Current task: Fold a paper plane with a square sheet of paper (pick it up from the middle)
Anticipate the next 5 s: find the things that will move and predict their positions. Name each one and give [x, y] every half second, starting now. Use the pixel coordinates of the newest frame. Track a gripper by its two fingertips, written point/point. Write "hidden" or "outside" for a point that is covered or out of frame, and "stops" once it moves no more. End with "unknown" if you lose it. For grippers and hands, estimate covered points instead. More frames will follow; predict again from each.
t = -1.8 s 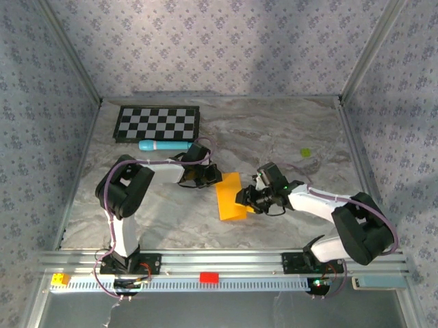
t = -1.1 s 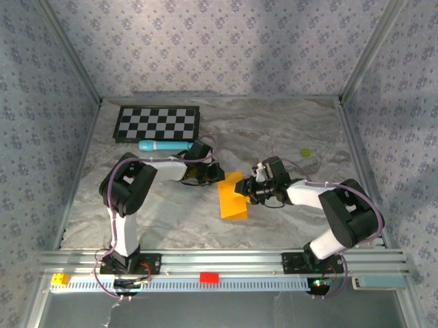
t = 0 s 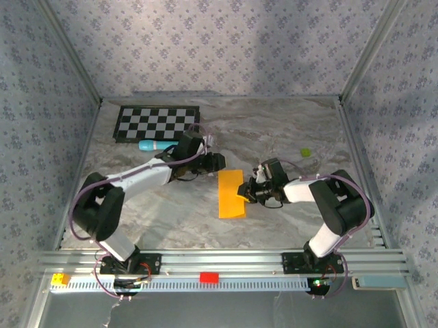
robot's left gripper: [218, 166]/[225, 164] [219, 177]/[225, 178] [230, 200]/[238, 205] [240, 207]/[249, 217] [239, 208]/[245, 215] [241, 210]/[241, 210] [235, 202]/[235, 202] [231, 200]/[231, 200] [233, 199]/[233, 199] [234, 198]/[234, 198] [236, 196]/[236, 196]
robot's right gripper: [236, 194]/[238, 196] [235, 191]/[237, 193] [237, 191]/[238, 192] [238, 191]/[238, 192] [238, 190]/[239, 191] [238, 190]/[239, 191] [246, 184]/[251, 189] [253, 193]/[256, 194] [241, 206]/[242, 207] [249, 206]/[249, 206] [244, 199]/[245, 200]

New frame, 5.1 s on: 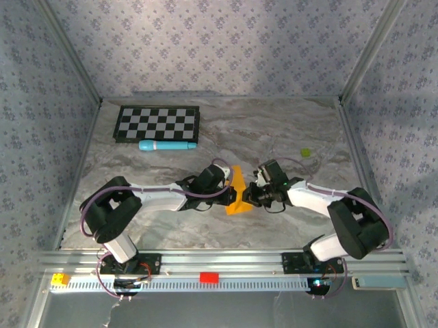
robot's left gripper: [236, 196]/[236, 196] [233, 197]/[233, 197] [230, 195]/[230, 195] [227, 193]/[227, 193] stops

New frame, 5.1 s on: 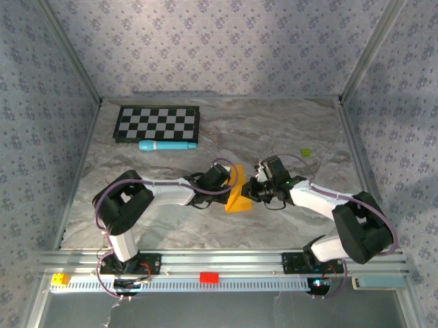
robot's right gripper: [241, 194]/[242, 195] [232, 195]/[232, 195] [231, 197]/[231, 197] [233, 193]/[233, 193] [236, 193]/[236, 193] [239, 187]/[239, 188] [243, 186]/[243, 187] [251, 182]/[251, 182] [237, 188]/[238, 188] [237, 194]/[237, 194] [237, 193]/[237, 193]

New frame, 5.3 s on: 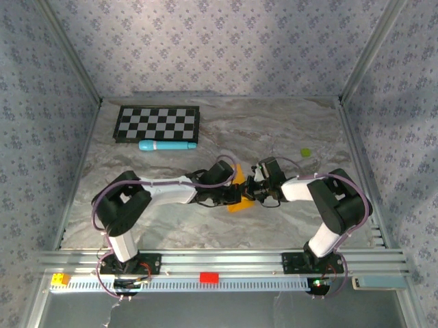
robot's left gripper: [240, 200]/[240, 200] [240, 203]/[240, 203] [236, 207]/[236, 207] [235, 210]/[235, 210] [231, 215]/[231, 215] [235, 207]/[235, 207] [233, 210]/[233, 210] stops
robot's right gripper: [237, 193]/[237, 193] [237, 193]/[238, 193] [238, 193]/[238, 193] [238, 194]/[238, 194] [238, 194]/[238, 194] [238, 194]/[239, 194] [239, 194]/[239, 195] [234, 193]/[235, 194] [245, 188]/[246, 189] [241, 183]/[241, 184] [241, 194]/[241, 194]

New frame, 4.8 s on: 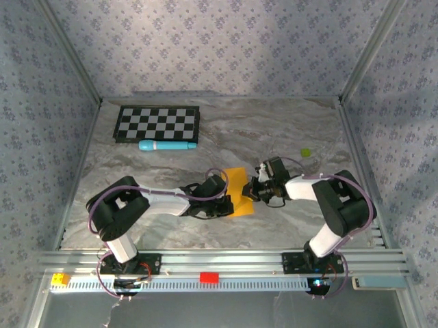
robot's left gripper: [232, 212]/[232, 212] [238, 201]/[238, 201] [238, 204]/[238, 204] [232, 211]/[233, 211] [229, 215]/[231, 214] [228, 206]/[230, 205] [232, 207]/[232, 207] [232, 206]/[232, 206] [233, 206]/[233, 206] [230, 205]/[232, 205] [229, 201]/[232, 200]
robot's right gripper: [241, 195]/[242, 195] [241, 194]/[241, 194] [241, 194]/[241, 194] [241, 194]/[241, 194] [241, 194]/[241, 194] [241, 194]/[241, 194] [241, 191]/[242, 192] [238, 195]/[239, 196] [251, 179]/[252, 180] [258, 178]/[263, 181] [254, 183]/[262, 185]

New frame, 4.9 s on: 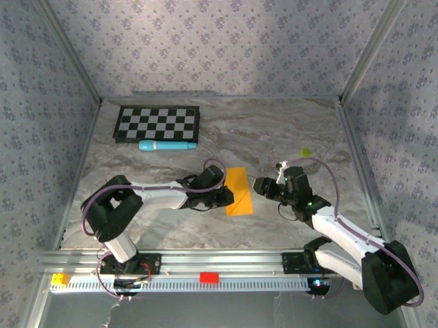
orange sheet of paper: [237, 191] [237, 191] [237, 191] [237, 191] [237, 191] [236, 191] [236, 191] [235, 191] [235, 191] [242, 185] [252, 180]
robot's left gripper: [229, 201]/[232, 200] [232, 196]/[235, 195] [232, 190]/[234, 190] [228, 197]/[229, 197] [227, 198]/[228, 198] [227, 198]/[228, 198] [227, 198]/[228, 198] [227, 198]/[227, 198] [227, 198]/[227, 198] [217, 191]/[224, 190] [203, 182]/[213, 181]
robot's right gripper: [254, 183]/[262, 185] [256, 187]/[265, 189] [249, 195]/[255, 199] [246, 205]/[252, 209] [244, 205]/[251, 210] [237, 193]/[245, 198] [237, 189]/[245, 195] [240, 190]/[244, 193] [240, 190]/[242, 191] [244, 184]/[244, 184] [256, 180]/[257, 180]

